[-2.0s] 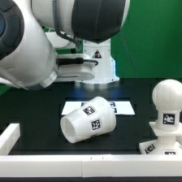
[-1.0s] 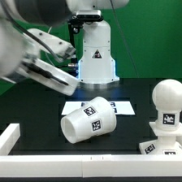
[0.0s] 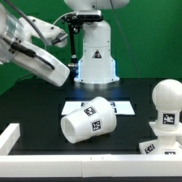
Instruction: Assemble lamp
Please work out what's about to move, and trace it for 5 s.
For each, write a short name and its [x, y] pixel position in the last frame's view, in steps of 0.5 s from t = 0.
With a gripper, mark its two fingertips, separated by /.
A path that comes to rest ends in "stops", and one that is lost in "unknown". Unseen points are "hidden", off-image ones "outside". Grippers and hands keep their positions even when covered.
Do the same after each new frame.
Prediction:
gripper: [30, 65]/[54, 77] [31, 67]/[56, 79] [29, 83]/[50, 94] [29, 100]/[48, 111] [32, 103]/[50, 114] [34, 107]/[47, 121] [35, 108]/[48, 124] [45, 115]/[56, 133] [52, 115]/[64, 132] [51, 115]/[62, 132] [59, 108]/[71, 125]

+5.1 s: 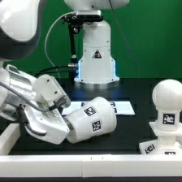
white lamp shade: [90, 120] [90, 109] [91, 95] [92, 82] [96, 90] [104, 75] [128, 70] [154, 55] [161, 60] [166, 77] [166, 89]
gripper: [60, 107]/[71, 125] [63, 112]/[67, 120] [65, 105]/[66, 106] [64, 78]/[65, 78] [68, 72]/[70, 72] [76, 58]/[78, 58] [99, 51]/[101, 51] [125, 33]/[127, 33] [135, 37]/[138, 37] [144, 55]/[147, 55] [146, 70]/[148, 70]

